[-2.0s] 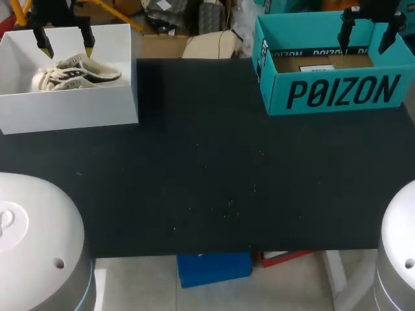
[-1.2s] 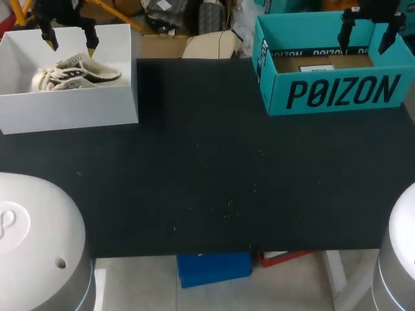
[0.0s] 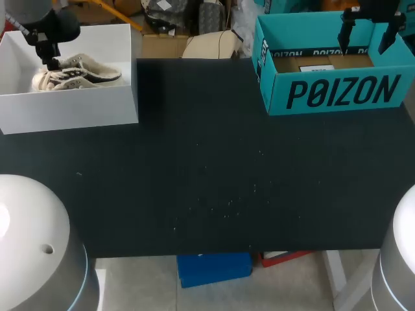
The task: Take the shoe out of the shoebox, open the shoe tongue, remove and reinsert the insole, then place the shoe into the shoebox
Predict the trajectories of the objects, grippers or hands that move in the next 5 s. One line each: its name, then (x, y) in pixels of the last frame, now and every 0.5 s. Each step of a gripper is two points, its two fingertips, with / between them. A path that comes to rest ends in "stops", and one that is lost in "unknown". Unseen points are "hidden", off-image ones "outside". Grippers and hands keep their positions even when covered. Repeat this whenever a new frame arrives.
black and white canvas shoe: (77, 89) (77, 89) (77, 89) (76, 86) (75, 83) (75, 80) (109, 81) (143, 81) (185, 109) (209, 139) (204, 150)
white insole with blue underside: hidden hidden hidden hidden hidden hidden hidden hidden (187, 113) (211, 143) (207, 154)
robot's left gripper: (58, 57)/(59, 70) (64, 62)/(62, 73) (78, 75)/(77, 82) (83, 87)/(82, 93) (88, 94)/(88, 96) (82, 70)/(82, 71) (96, 41)/(95, 42) (148, 52)/(148, 53) (199, 97)/(198, 98) (221, 130)/(221, 131) (215, 142)/(215, 143)

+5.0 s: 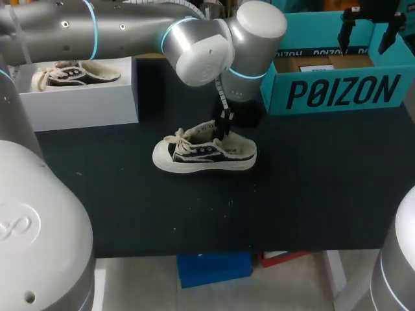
robot's left gripper: (215, 142)/(215, 143) (210, 139)/(210, 142) (216, 114)/(212, 135) (185, 104)/(181, 129) (160, 103)/(154, 130) stops
robot's right gripper: (344, 53)/(377, 53) (344, 53)/(377, 53) (344, 53)/(377, 53) (344, 53)/(377, 53) (344, 53)/(377, 53) (321, 61)/(352, 56) (314, 78)/(338, 61) (298, 106)/(306, 81) (311, 109)/(300, 84) (311, 107)/(297, 82) (286, 122)/(281, 92)

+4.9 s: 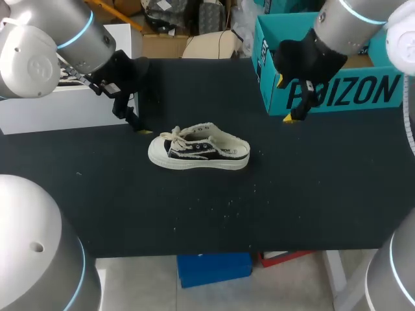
robot's left gripper: (157, 104)/(152, 131) (157, 104)/(152, 131) (157, 104)/(152, 131) (157, 104)/(152, 131) (157, 104)/(152, 131) (157, 104)/(152, 131) (157, 104)/(152, 131) (157, 104)/(152, 131) (157, 104)/(152, 131) (157, 104)/(152, 131) (155, 102)/(161, 127)
robot's right gripper: (286, 121)/(280, 91) (272, 133)/(271, 104) (254, 140)/(256, 112) (251, 146)/(256, 120) (242, 152)/(248, 128) (233, 157)/(240, 133) (230, 162)/(235, 138) (230, 166)/(233, 142) (227, 167)/(229, 143) (227, 163)/(227, 144) (227, 163)/(227, 143)

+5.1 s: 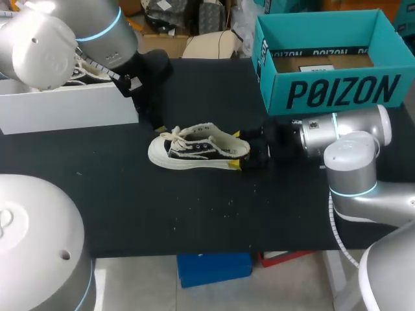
robot's left gripper: (155, 104)/(164, 128) (156, 99)/(170, 121) (158, 99)/(185, 112) (165, 108)/(199, 110) (182, 121)/(215, 124) (188, 128)/(218, 138) (185, 132)/(213, 146) (193, 137)/(203, 142) (203, 135)/(204, 135) (190, 126)/(191, 126) (169, 128)/(170, 129)

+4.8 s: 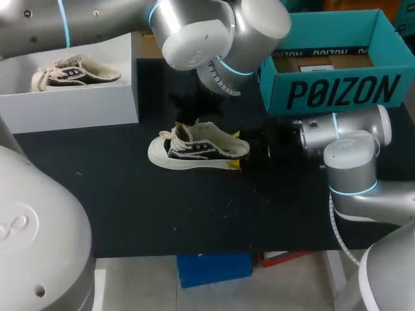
robot's left gripper: (176, 126)/(177, 126) (156, 132)/(162, 134) (131, 133)/(161, 137) (125, 139)/(156, 143) (141, 119)/(169, 125) (176, 119)/(179, 120) (187, 112)/(187, 112) (205, 110)/(205, 110) (202, 112)/(202, 112) (204, 120)/(204, 120) (207, 133)/(207, 133)

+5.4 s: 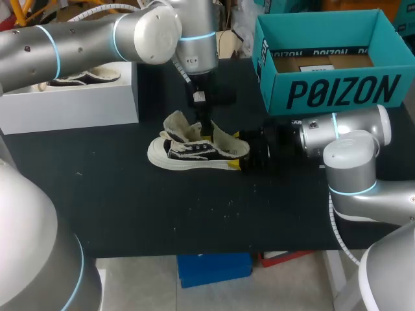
white insole with blue underside: (201, 153) (201, 153) (201, 153) (201, 153) (201, 153) (201, 153) hidden hidden hidden hidden (202, 144)
robot's left gripper: (211, 146)/(211, 146) (210, 158)/(210, 158) (211, 162)/(211, 162) (213, 163)/(213, 163) (213, 154)/(211, 163) (208, 153)/(207, 164) (203, 150)/(204, 162) (201, 142)/(201, 155) (201, 147)/(201, 154) (202, 149)/(202, 153) (203, 140)/(203, 144)

